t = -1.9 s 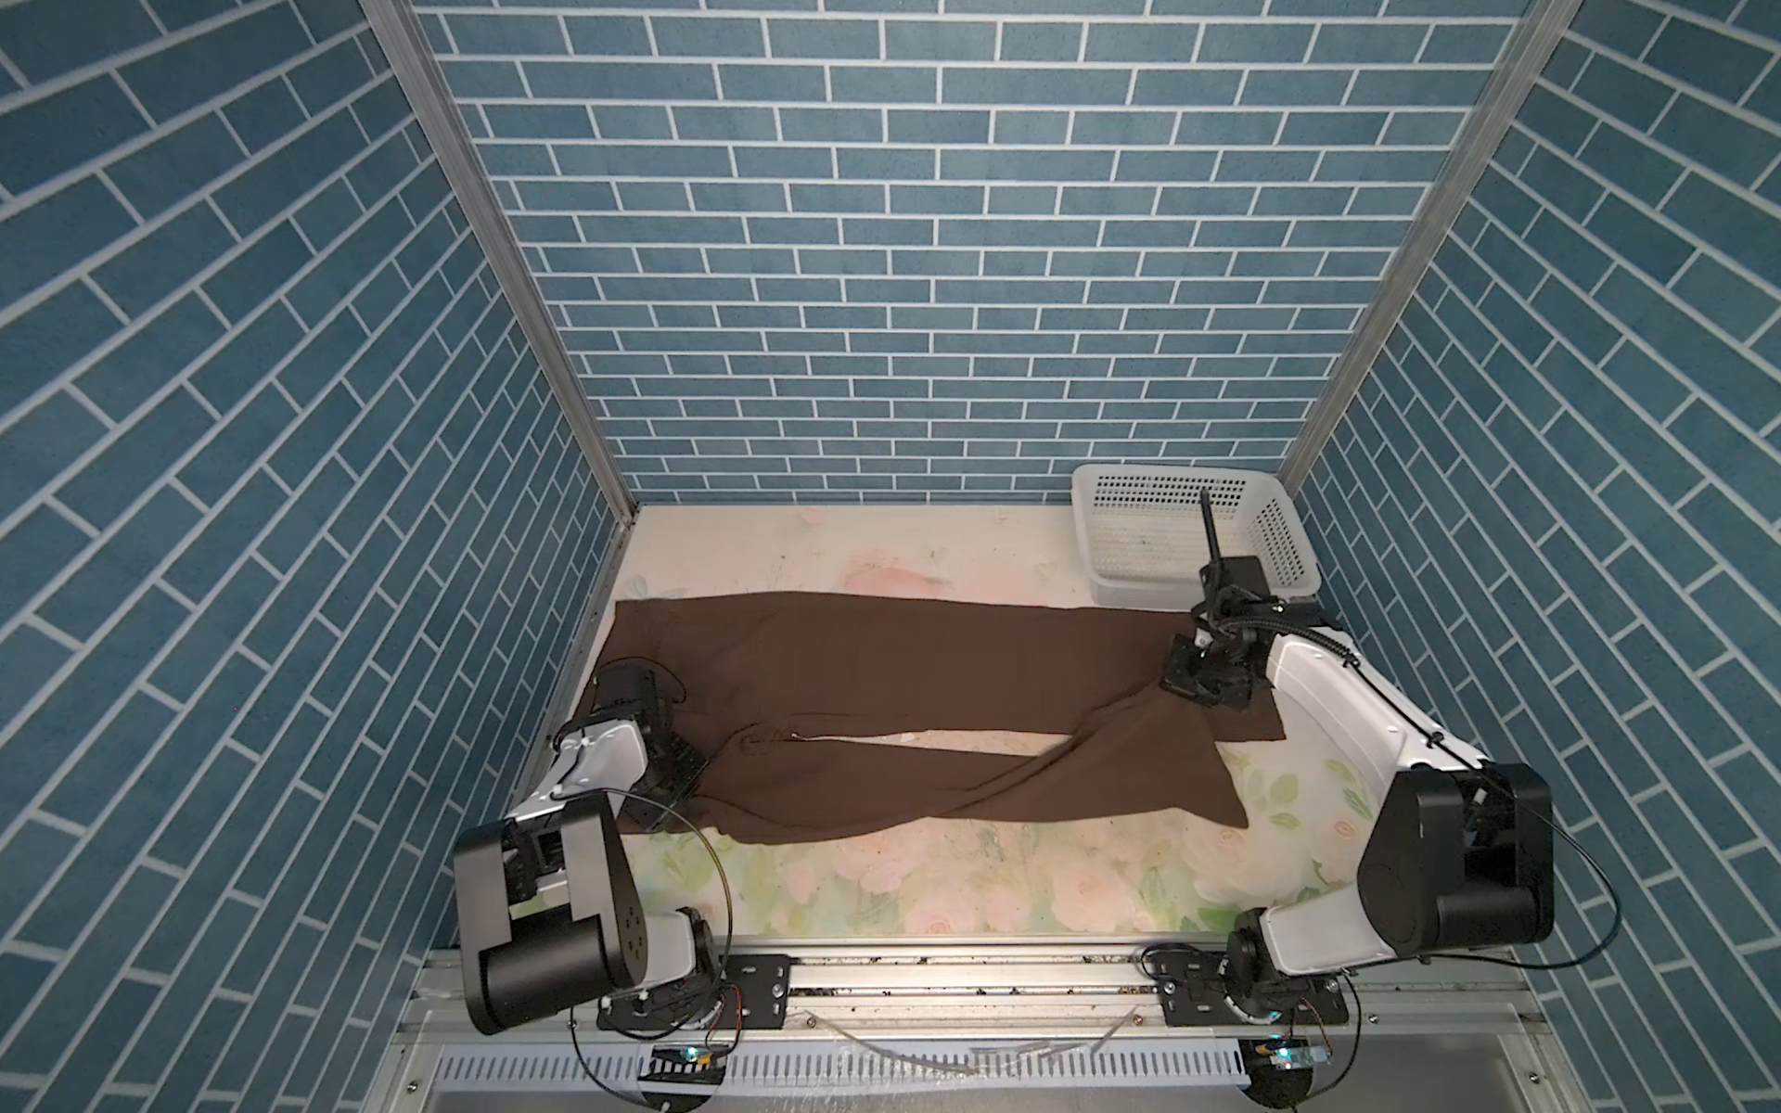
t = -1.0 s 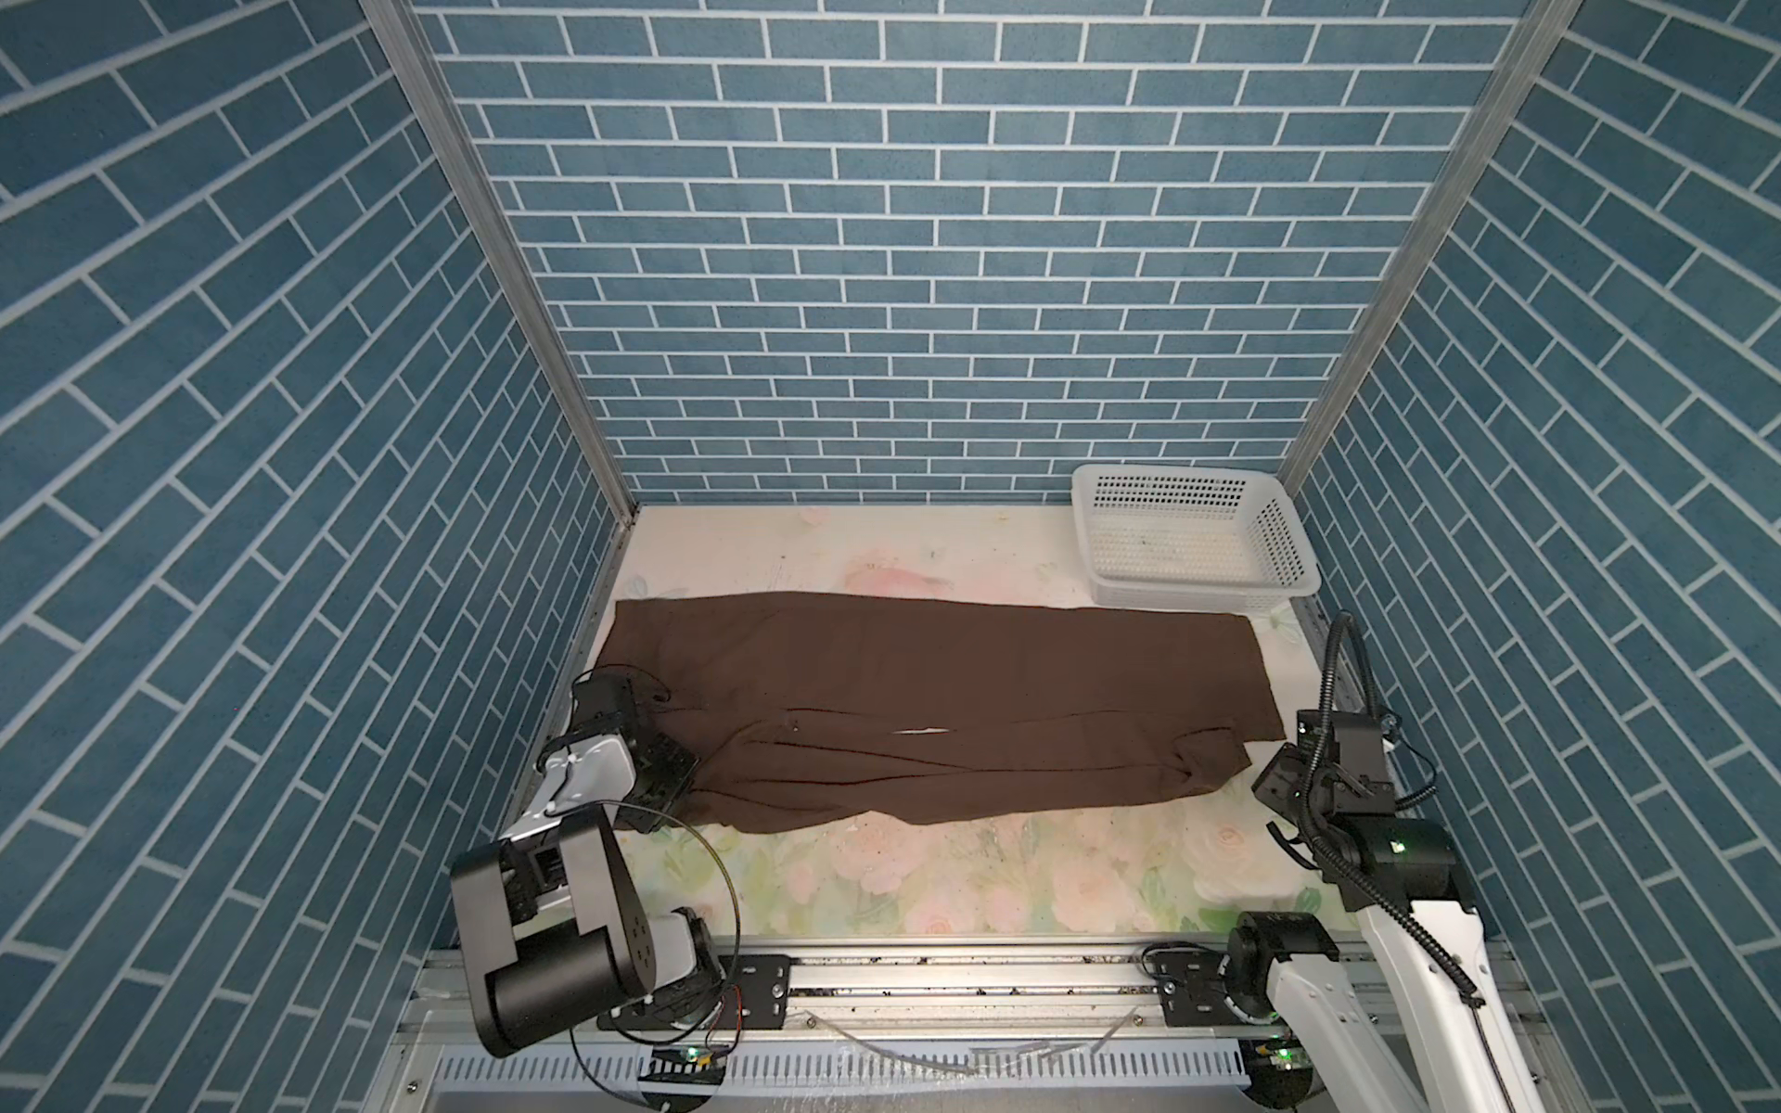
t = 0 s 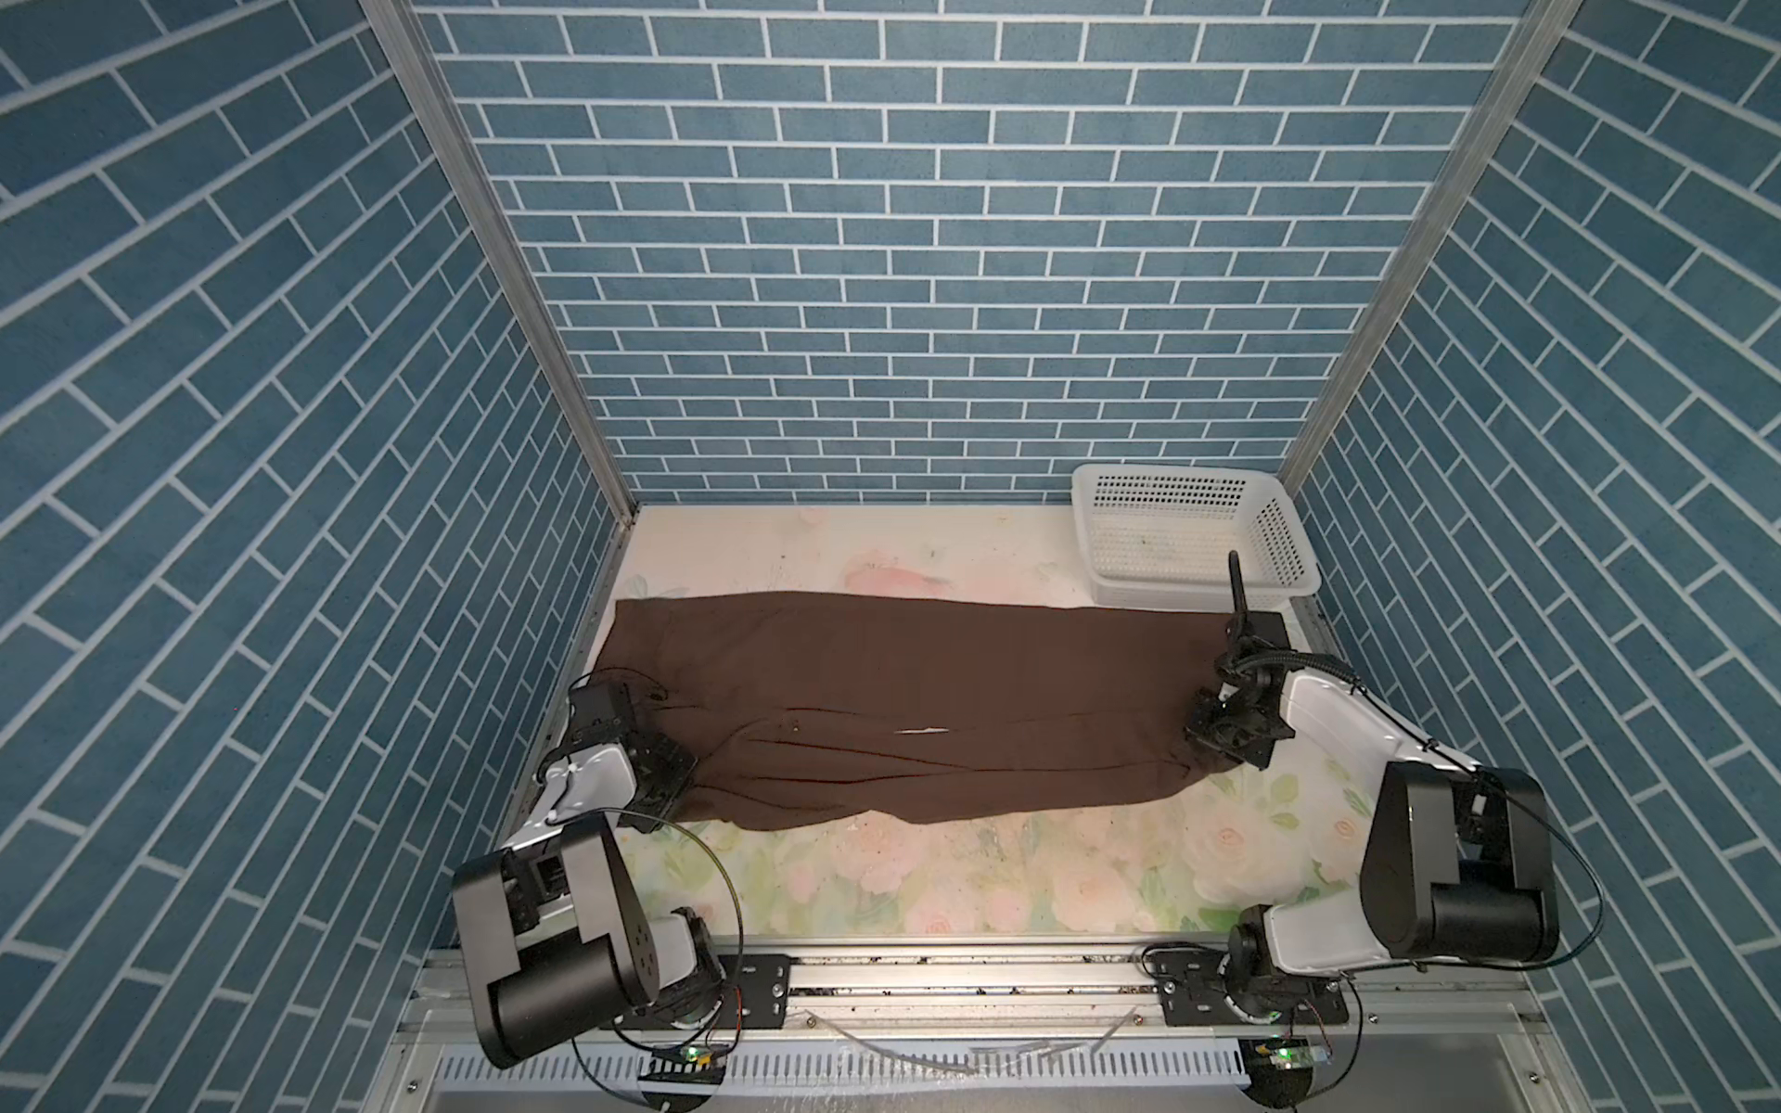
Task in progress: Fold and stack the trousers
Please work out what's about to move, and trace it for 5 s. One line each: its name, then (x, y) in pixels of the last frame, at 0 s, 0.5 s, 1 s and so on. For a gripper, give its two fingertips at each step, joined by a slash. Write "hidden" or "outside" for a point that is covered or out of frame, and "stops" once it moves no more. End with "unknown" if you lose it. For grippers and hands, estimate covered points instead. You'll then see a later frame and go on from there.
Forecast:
robot's left gripper: (686, 787)/(688, 785) (690, 778)/(692, 776) (691, 775)/(692, 773) (691, 775)/(692, 773) (693, 769)/(695, 766) (697, 758)/(699, 756) (699, 752)/(703, 744) (688, 778)/(710, 739) (664, 779)/(690, 740) (671, 817)/(699, 773) (670, 814)/(701, 767)
robot's right gripper: (1195, 746)/(1203, 750) (1268, 687)/(1270, 689) (1302, 766)/(1318, 782) (1226, 778)/(1260, 802) (1196, 780)/(1231, 799) (1237, 792)/(1239, 793) (1305, 828)/(1312, 844) (1340, 777)/(1352, 803) (1226, 754)/(1241, 769) (1206, 780)/(1222, 794) (1272, 798)/(1282, 817)

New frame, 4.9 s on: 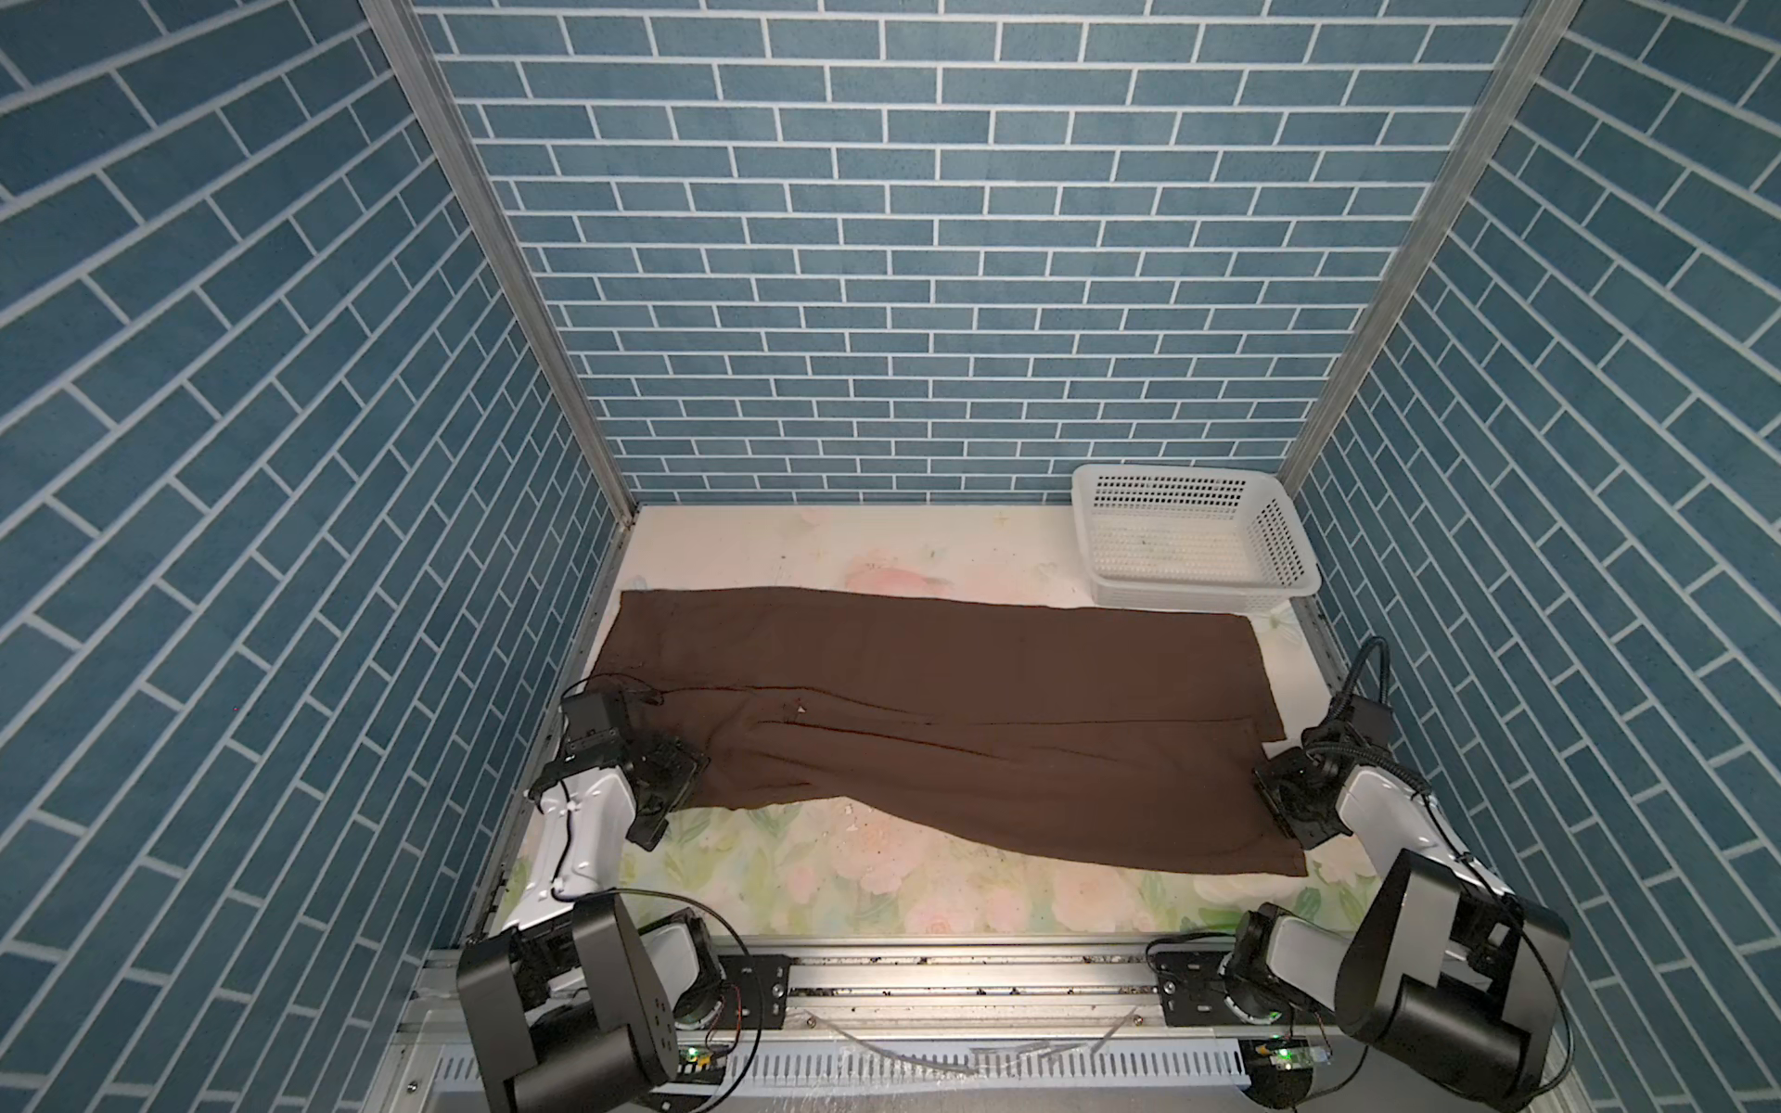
robot's left gripper: (670, 816)/(702, 765) (676, 809)/(708, 759) (706, 821)/(742, 778) (716, 818)/(752, 782) (726, 816)/(760, 784) (746, 827)/(747, 827) (702, 820)/(718, 796) (658, 789)/(697, 737) (631, 795)/(670, 726) (632, 770)/(664, 705) (640, 778)/(671, 714)
robot's right gripper: (1260, 791)/(1271, 810) (1283, 795)/(1301, 830) (1241, 753)/(1281, 782) (1261, 779)/(1262, 780) (1325, 793)/(1326, 793) (1310, 786)/(1322, 797) (1262, 716)/(1279, 727) (1224, 697)/(1240, 706) (1263, 749)/(1306, 788) (1305, 805)/(1349, 878) (1302, 835)/(1324, 902)

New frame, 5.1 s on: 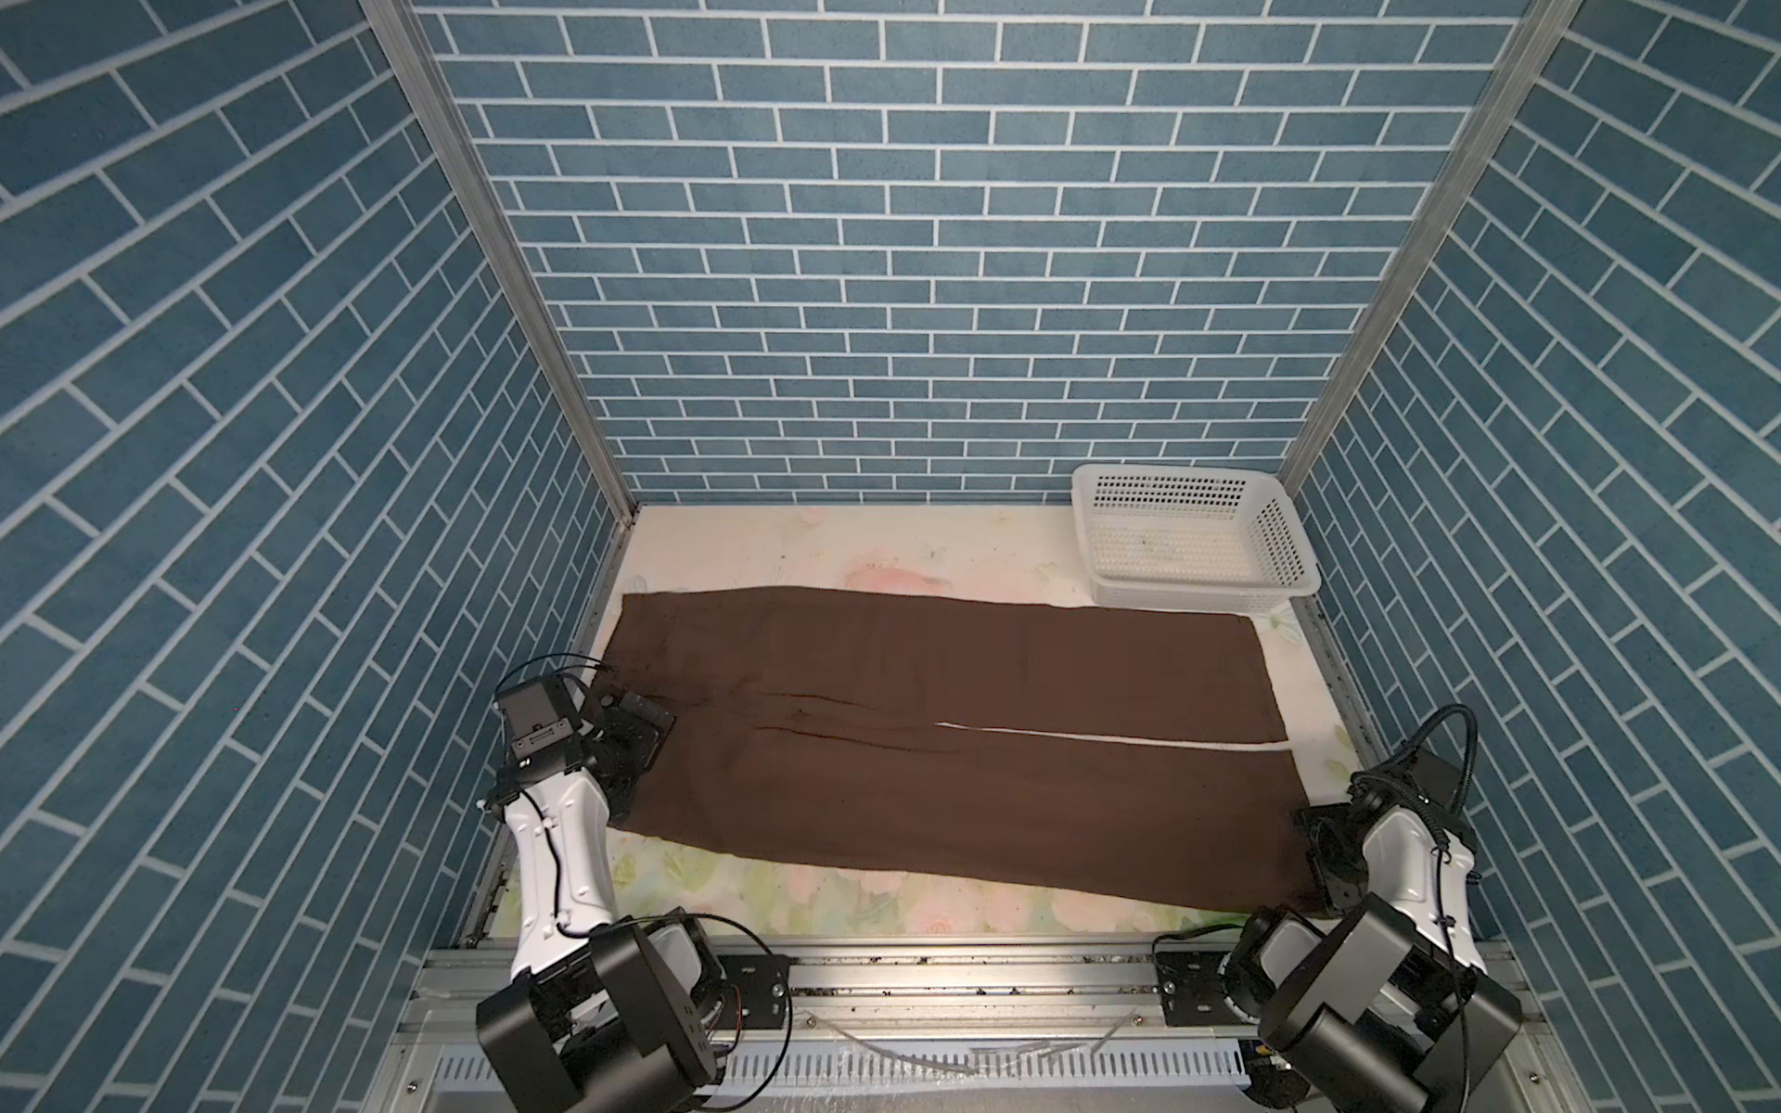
brown trousers: (946, 740) (946, 743) (946, 740) (946, 738) (944, 737) (941, 733) (946, 718) (954, 718) (936, 709) (919, 696) (916, 690)
robot's left gripper: (639, 779)/(671, 714) (642, 786)/(673, 721) (642, 785)/(673, 721) (630, 796)/(661, 731) (577, 835)/(605, 768) (583, 821)/(593, 794) (559, 766)/(559, 766) (519, 769)/(519, 769) (533, 725)/(533, 725) (556, 666)/(556, 666) (551, 647)/(551, 647)
robot's right gripper: (1304, 840)/(1322, 899) (1319, 841)/(1335, 923) (1319, 892)/(1325, 920) (1320, 864)/(1321, 865) (1320, 855)/(1320, 856) (1326, 847)/(1326, 848) (1353, 819)/(1354, 821) (1410, 764)/(1410, 765) (1384, 718)/(1384, 719) (1369, 666)/(1370, 667) (1391, 661)/(1392, 662)

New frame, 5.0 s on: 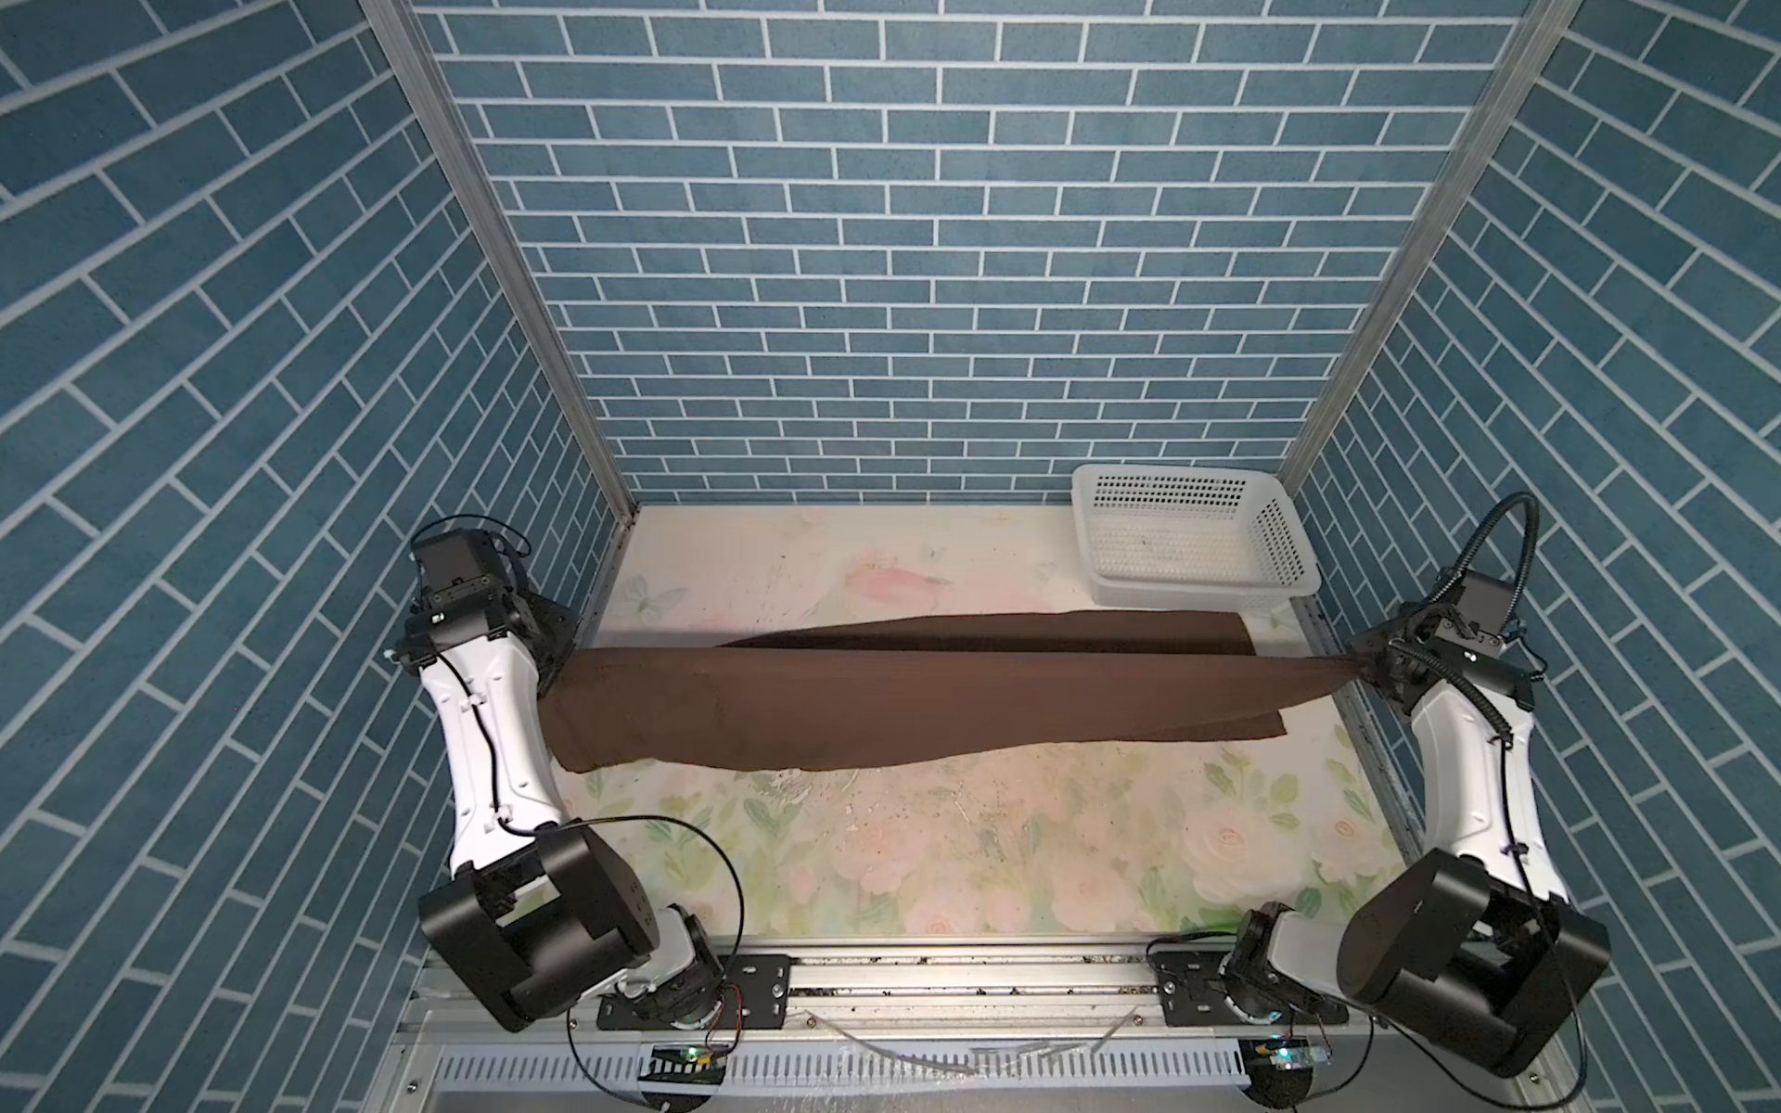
robot's left gripper: (552, 649)/(552, 649) (573, 644)/(573, 644) (594, 612)/(594, 612) (600, 620)/(600, 620) (608, 630)/(610, 628) (578, 572)/(593, 558) (691, 634)/(699, 628) (708, 690)/(712, 687) (657, 746)/(657, 746) (707, 681)/(710, 679) (868, 662)/(870, 662)
robot's right gripper: (1387, 663)/(1387, 664) (1388, 669)/(1388, 670) (1354, 667)/(1354, 668) (1314, 635)/(1315, 636) (1292, 644)/(1294, 647) (1318, 602)/(1333, 620) (1226, 648)/(1226, 648) (1175, 707)/(1175, 707) (1184, 759)/(1184, 759) (1200, 725)/(1200, 725) (1167, 715)/(1167, 715)

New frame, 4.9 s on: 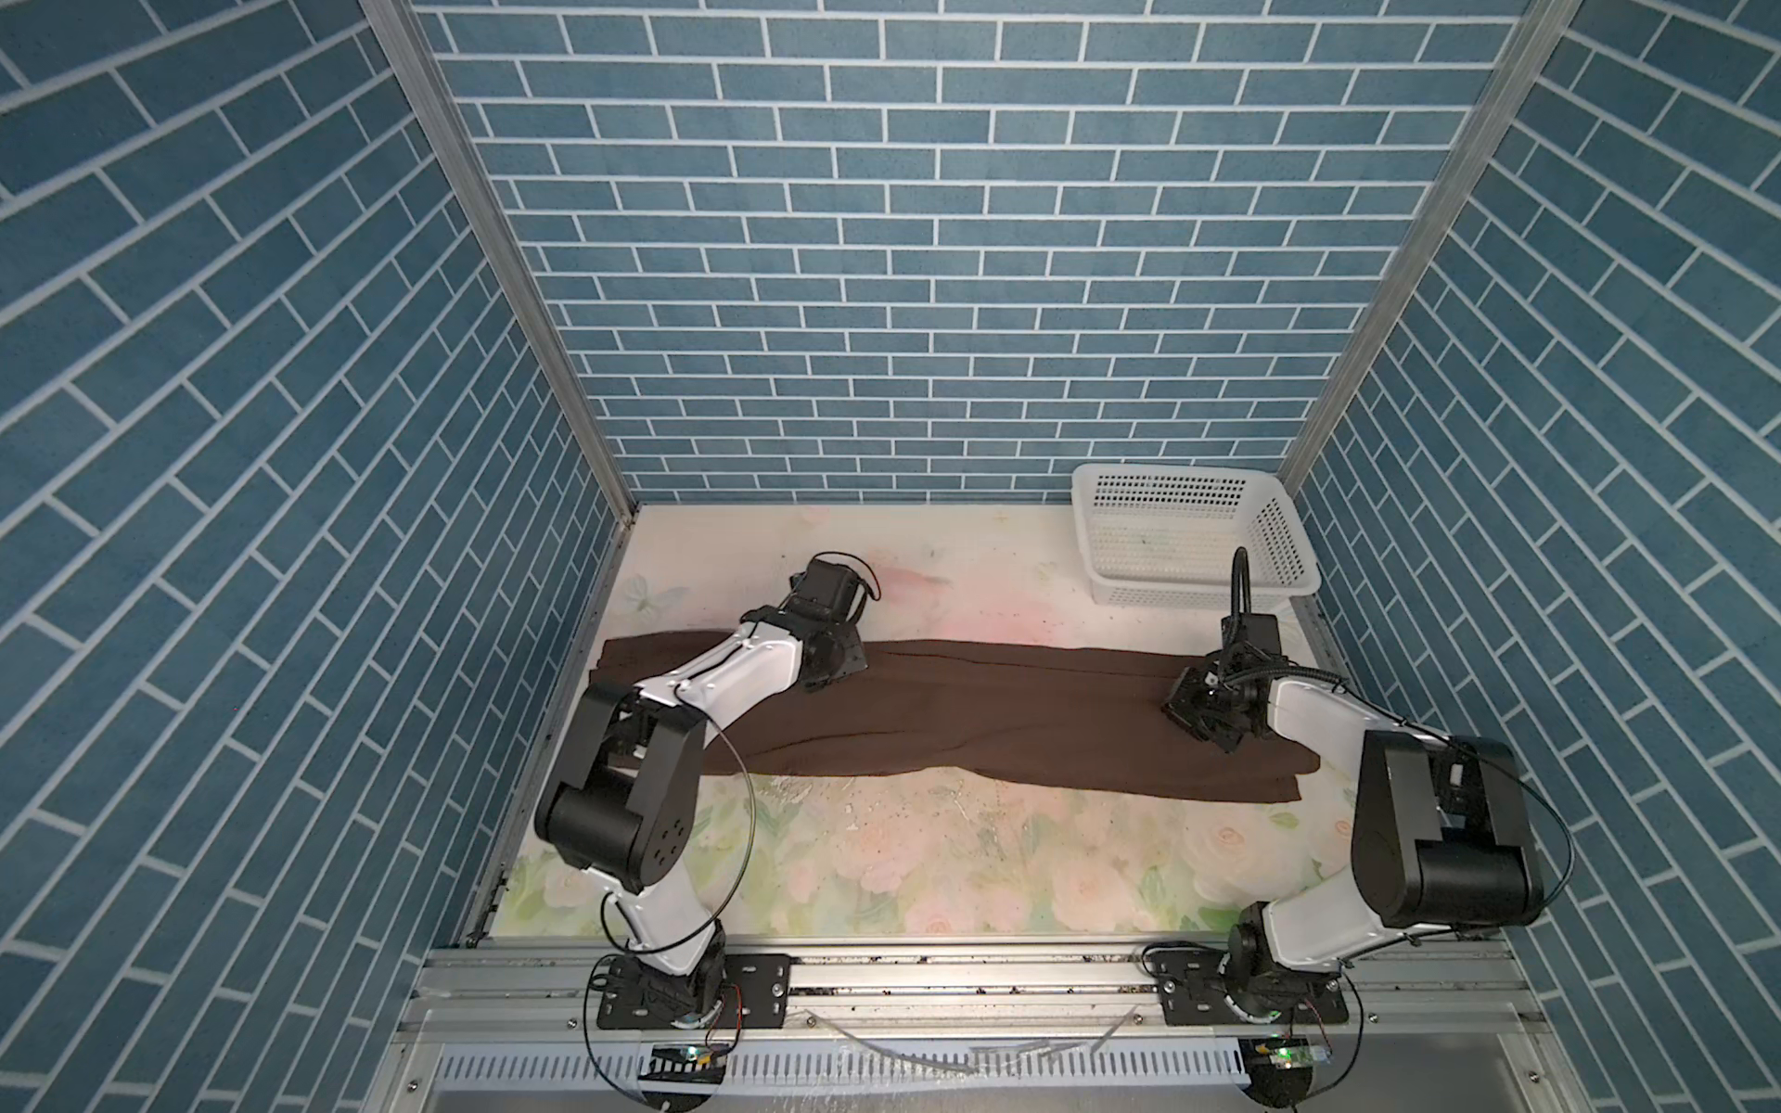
robot's left gripper: (839, 664)/(840, 663) (889, 660)/(891, 660) (923, 667)/(926, 667) (917, 657)/(919, 657) (867, 701)/(869, 701) (871, 708)/(873, 708) (876, 707)/(878, 706) (873, 696)/(884, 694) (852, 694)/(864, 691) stops
robot's right gripper: (1171, 716)/(1171, 716) (1174, 644)/(1174, 644) (1195, 652)/(1195, 652) (1272, 750)/(1297, 774) (1296, 779)/(1318, 805) (1302, 770)/(1302, 770) (1332, 758)/(1332, 758) (1307, 753)/(1330, 776) (1301, 755)/(1302, 757) (1330, 746)/(1334, 749) (1278, 771)/(1310, 804)

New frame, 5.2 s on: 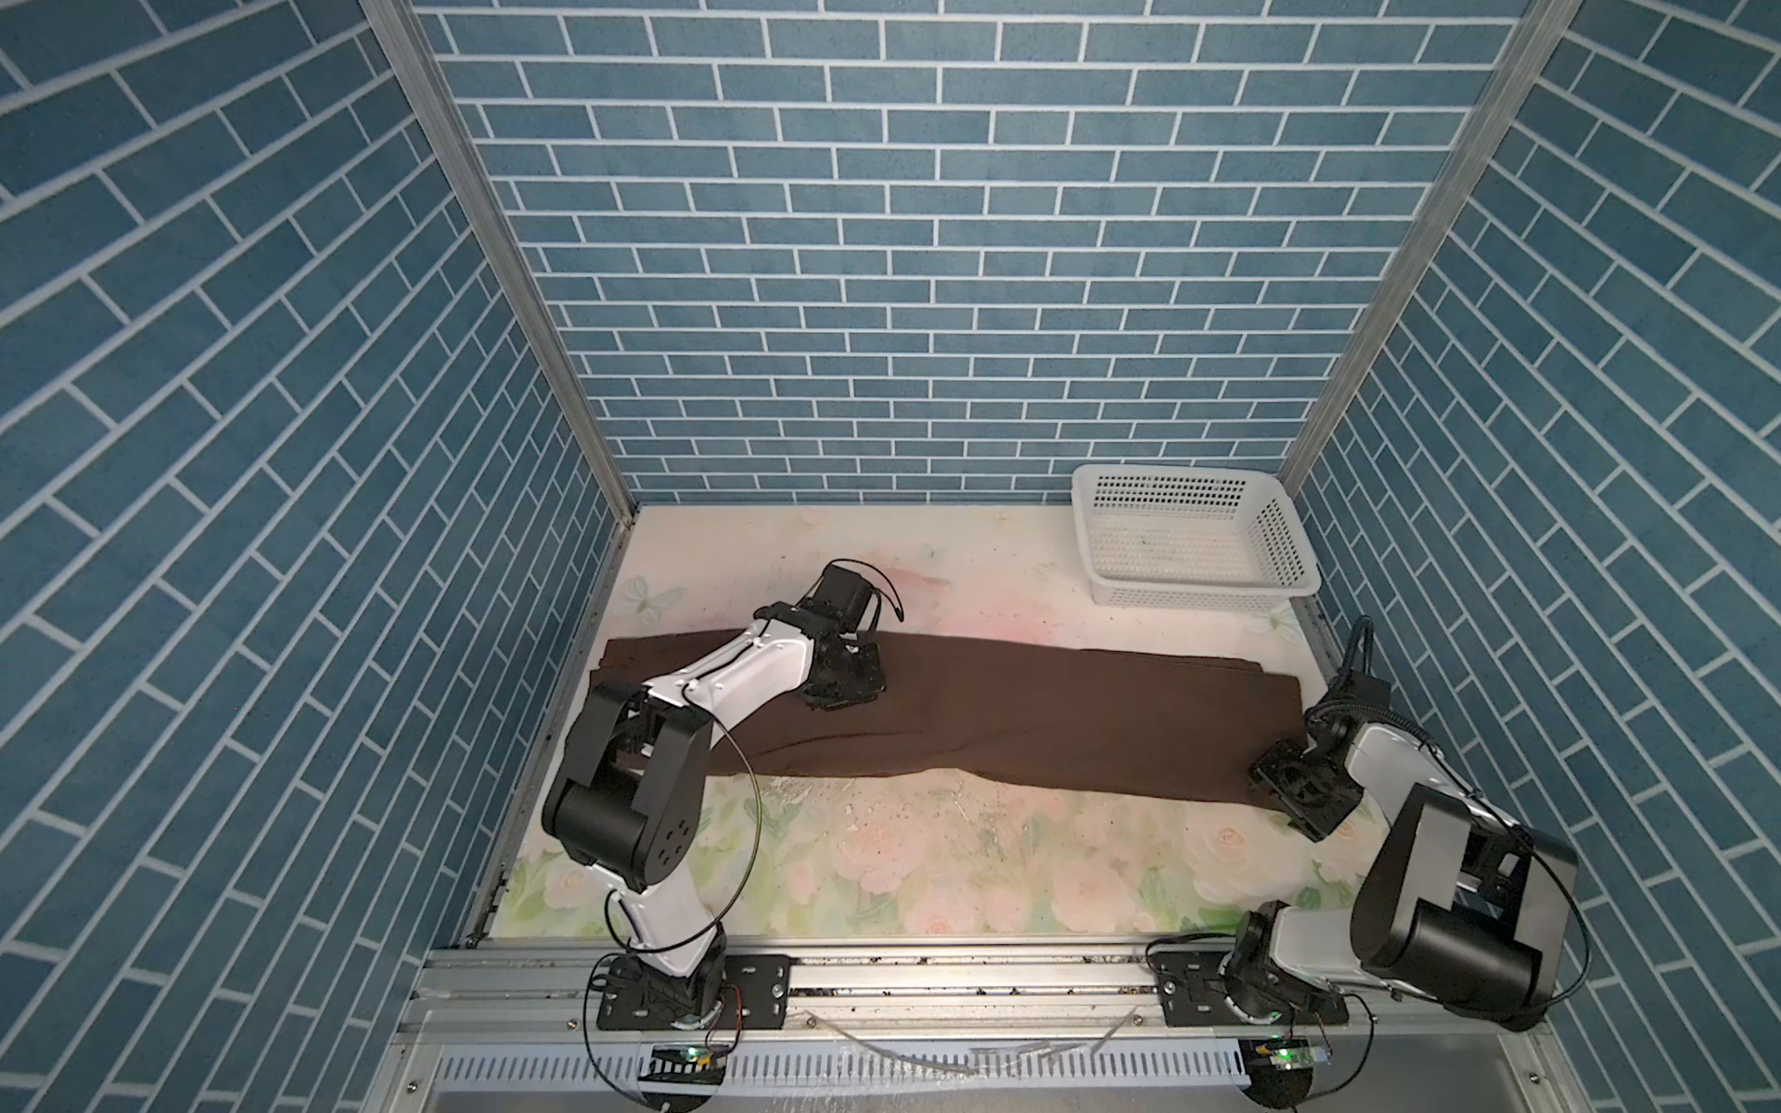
brown trousers: (935, 712) (935, 710) (937, 710) (908, 709) (894, 708) (885, 708) (883, 710) (882, 710) (882, 710) (875, 709) (865, 712)
robot's left gripper: (863, 696)/(876, 693) (866, 699)/(879, 695) (849, 685)/(863, 682) (819, 707)/(832, 703) (789, 723)/(801, 718) (790, 712)/(803, 706) (810, 709)/(841, 696) (887, 705)/(923, 698) (920, 693)/(922, 693) (888, 658)/(889, 657) (826, 703)/(862, 692)
robot's right gripper: (1253, 784)/(1288, 821) (1273, 772)/(1274, 773) (1336, 677)/(1337, 678) (1154, 601)/(1155, 602) (942, 703)/(943, 702) (915, 750)/(922, 745) (944, 755)/(982, 732) (1080, 738)/(1116, 746) (1077, 740)/(1111, 750) (1081, 742)/(1116, 753) (1081, 755)/(1129, 769)

